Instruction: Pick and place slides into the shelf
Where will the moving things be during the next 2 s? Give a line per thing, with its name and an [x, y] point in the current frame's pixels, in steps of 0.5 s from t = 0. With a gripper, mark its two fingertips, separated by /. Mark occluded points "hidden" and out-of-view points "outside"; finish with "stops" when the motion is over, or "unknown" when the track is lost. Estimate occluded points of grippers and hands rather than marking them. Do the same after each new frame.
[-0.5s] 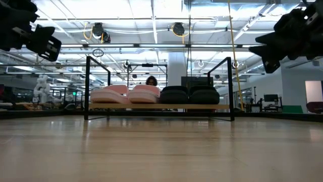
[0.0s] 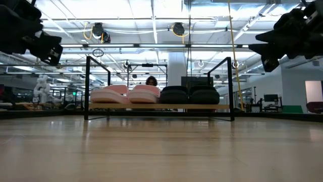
robot's left gripper: [58, 39]/[39, 27] [67, 48]/[55, 34] stops
robot's right gripper: [255, 44]/[250, 52] [247, 52]/[244, 58] stops

